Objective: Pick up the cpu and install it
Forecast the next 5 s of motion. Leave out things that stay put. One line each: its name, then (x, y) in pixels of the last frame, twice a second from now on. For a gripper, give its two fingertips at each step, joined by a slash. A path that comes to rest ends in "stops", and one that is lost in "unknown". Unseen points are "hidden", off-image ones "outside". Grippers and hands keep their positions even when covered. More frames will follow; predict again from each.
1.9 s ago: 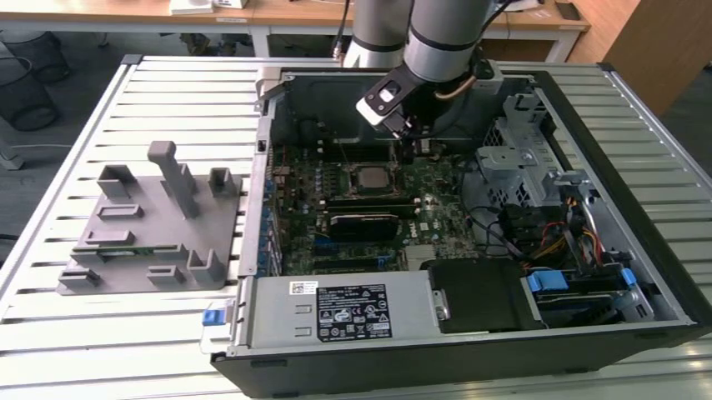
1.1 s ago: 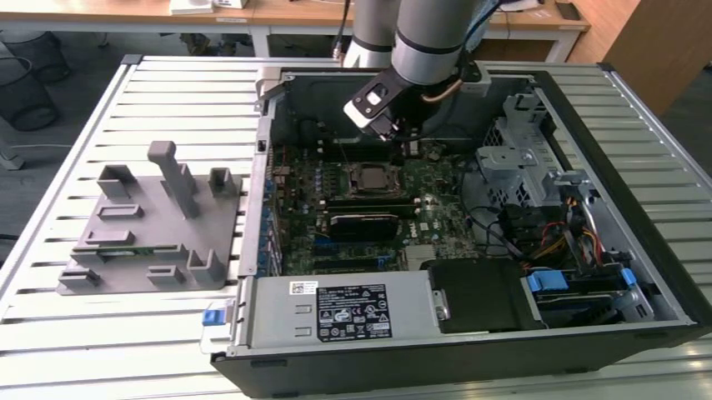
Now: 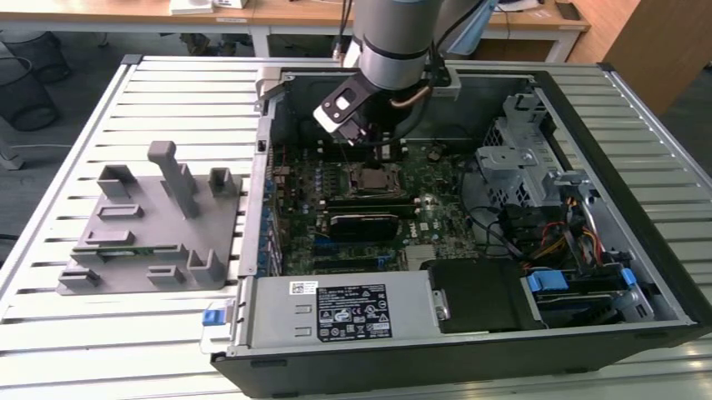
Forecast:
gripper: (372, 171)/(372, 170) (368, 173)/(368, 173) (365, 175)/(364, 174) (363, 177)/(363, 177) (362, 179)/(362, 179) (362, 181)/(362, 180) (363, 181)/(363, 180) (367, 181)/(367, 180) (371, 181)/(371, 180) (371, 177)/(371, 177) (366, 177)/(366, 177)

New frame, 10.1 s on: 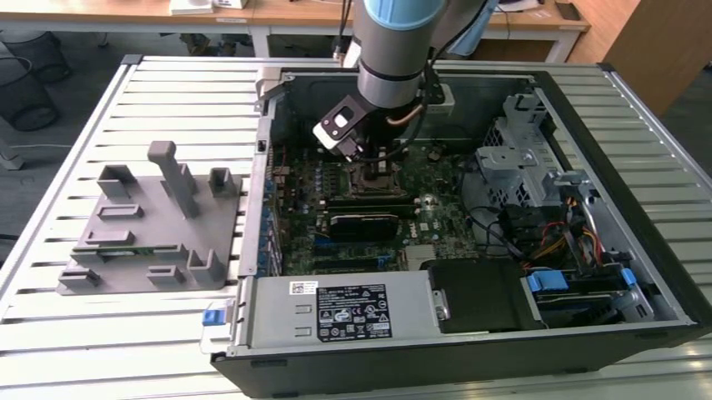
gripper: (370, 181)/(370, 181) (371, 180)/(371, 179) (372, 173)/(372, 173) (373, 173)/(373, 173) (378, 173)/(378, 173) stops

